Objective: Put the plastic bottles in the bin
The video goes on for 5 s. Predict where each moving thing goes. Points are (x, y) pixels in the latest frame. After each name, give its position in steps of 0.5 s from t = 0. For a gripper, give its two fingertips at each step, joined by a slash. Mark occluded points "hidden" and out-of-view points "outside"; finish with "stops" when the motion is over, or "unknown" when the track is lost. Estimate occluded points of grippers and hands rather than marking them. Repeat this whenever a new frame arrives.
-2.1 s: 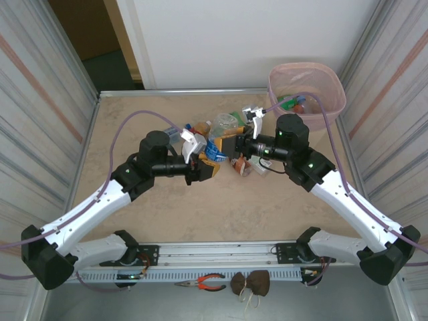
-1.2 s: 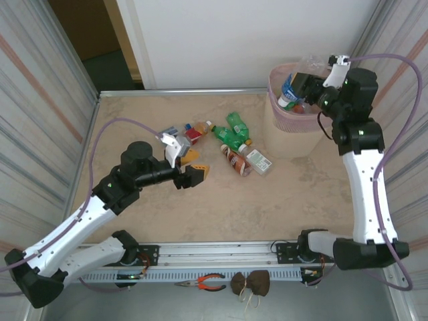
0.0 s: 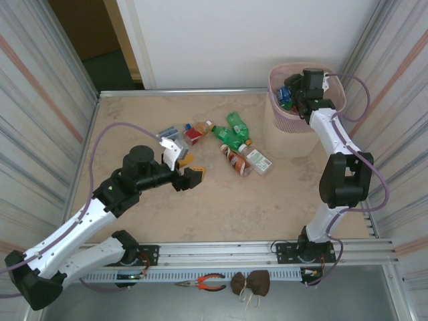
clear square bottle with blue cap: (172, 134) (172, 134) (172, 134) (172, 134) (172, 134) (172, 134) (172, 134) (172, 134) (169, 135) (172, 118) (190, 128)
robot's left gripper: (195, 159)/(205, 171) (194, 159)/(205, 171) (194, 159)/(205, 170) (182, 156)/(195, 162) (164, 141)/(179, 147) (156, 135)/(174, 144) (161, 132)/(176, 141) (162, 142)/(172, 148) (161, 147)/(170, 151) (166, 132)/(175, 135) (190, 124)/(195, 131)
robot's right gripper: (291, 82)/(298, 96) (314, 76)/(321, 97) (301, 63)/(305, 74) (284, 76)/(290, 86) (294, 85)/(303, 93) (302, 96)/(311, 105) (303, 100)/(312, 109) (304, 101)/(312, 110) (304, 104)/(314, 113) (291, 112)/(302, 119) (261, 125)/(272, 117)

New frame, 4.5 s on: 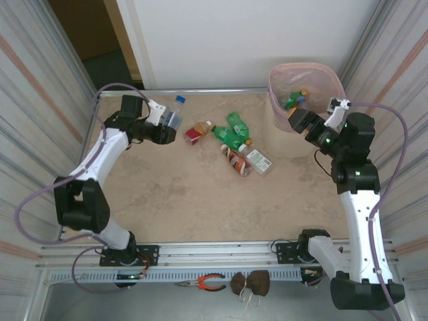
clear square bottle with blue cap: (172, 118) (190, 128) (208, 138) (213, 143) (216, 145) (217, 143) (233, 127) (280, 79) (308, 67) (307, 70) (306, 76)
robot's left gripper: (166, 132)/(176, 135) (190, 124)/(195, 131) (212, 146)/(212, 160) (218, 154)/(218, 169) (220, 154)/(219, 170) (219, 151)/(219, 170) (213, 143)/(216, 164) (211, 146)/(215, 167) (212, 150)/(216, 169) (214, 151)/(218, 168) (211, 146)/(215, 162)
robot's right gripper: (291, 112)/(301, 119) (261, 126)/(271, 117) (241, 149)/(245, 122) (218, 154)/(220, 128) (213, 149)/(215, 132) (214, 145)/(216, 130) (230, 123)/(237, 112) (280, 67)/(292, 66) (307, 58)/(318, 61) (298, 69)/(309, 62) (300, 79)/(309, 69)

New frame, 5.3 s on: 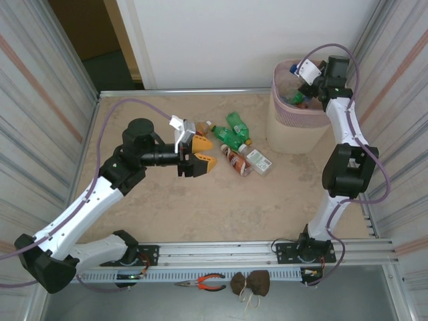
clear bottle with blue label and white cap: (288, 90) (288, 92) (288, 92) (287, 93) (285, 95) (283, 98) stops
clear square bottle with blue cap: (306, 79) (296, 80) (296, 81) (295, 82) (291, 85) (287, 87) stops
robot's left gripper: (213, 147)/(216, 162) (212, 147)/(215, 162) (211, 147)/(215, 161) (210, 148)/(215, 161) (210, 149)/(215, 162) (205, 148)/(213, 160) (193, 146)/(205, 155) (180, 135)/(195, 143) (185, 126)/(199, 137) (189, 134)/(200, 142) (188, 138)/(197, 144)
robot's right gripper: (303, 84)/(316, 69) (303, 76)/(323, 58) (310, 65)/(320, 66) (299, 76)/(307, 77) (288, 83)/(299, 84) (291, 87)/(305, 87) (296, 95)/(311, 96) (302, 106)/(318, 107) (302, 111)/(318, 111) (300, 112)/(316, 113) (297, 113)/(313, 113)

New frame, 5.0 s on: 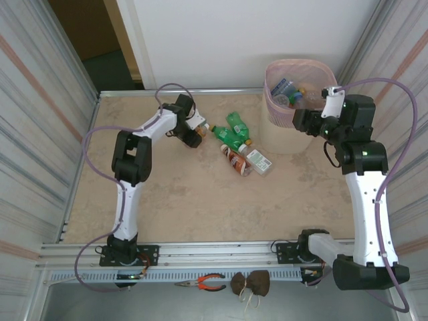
amber bottle with red label: (196, 134) (191, 123) (194, 125) (203, 134) (207, 140) (210, 143) (231, 123) (265, 94) (276, 95) (287, 95) (288, 102)
robot's left gripper: (188, 138)/(196, 144) (183, 129)/(193, 136) (193, 126)/(200, 136) (210, 138)/(210, 155) (216, 147)/(214, 165) (216, 146)/(213, 167) (207, 138)/(210, 166) (202, 144)/(207, 170) (203, 144)/(208, 168) (202, 144)/(209, 166) (203, 143)/(211, 164)
robot's right gripper: (297, 113)/(313, 113) (281, 112)/(294, 111) (251, 117)/(262, 110) (222, 151)/(226, 126) (209, 156)/(210, 134) (209, 153)/(210, 135) (220, 133)/(225, 117) (279, 76)/(293, 72) (299, 72)/(312, 76) (286, 89)/(298, 92) (274, 105)/(286, 105)

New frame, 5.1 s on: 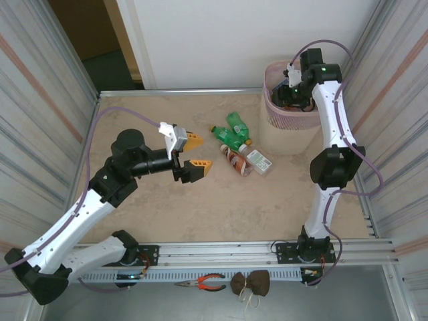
robot's left gripper: (204, 143)/(212, 164) (205, 144)/(213, 164) (203, 144)/(212, 162) (203, 144)/(212, 161) (203, 144)/(212, 161) (203, 143)/(212, 160) (197, 139)/(207, 153) (178, 139)/(192, 148) (170, 144)/(186, 152) (167, 146)/(182, 153) (162, 147)/(178, 154)
robot's right gripper: (274, 105)/(286, 105) (270, 109)/(286, 110) (280, 94)/(297, 97) (287, 93)/(293, 93) (281, 104)/(284, 105) (285, 99)/(289, 100) (278, 104)/(285, 104) (247, 137)/(256, 133) (224, 151)/(234, 145) (214, 149)/(223, 141) (216, 153)/(224, 145)

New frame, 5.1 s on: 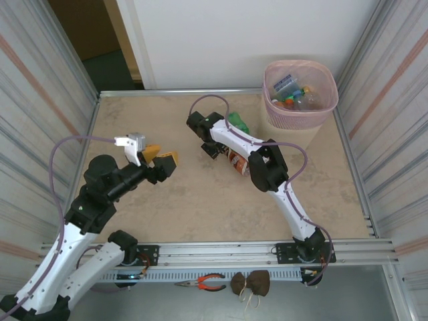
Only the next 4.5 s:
brown coffee bottle: (236, 160) (236, 162) (235, 164) (233, 167) (222, 159) (224, 140) (261, 103) (312, 78) (317, 94) (321, 98)
robot's right gripper: (217, 153)/(225, 145) (218, 156)/(226, 147) (217, 157)/(225, 149) (215, 159)/(221, 154) (203, 142)/(210, 138) (212, 116)/(219, 112) (261, 72)/(269, 70) (321, 46)/(331, 46) (318, 72)/(326, 72) (314, 90)/(322, 90)

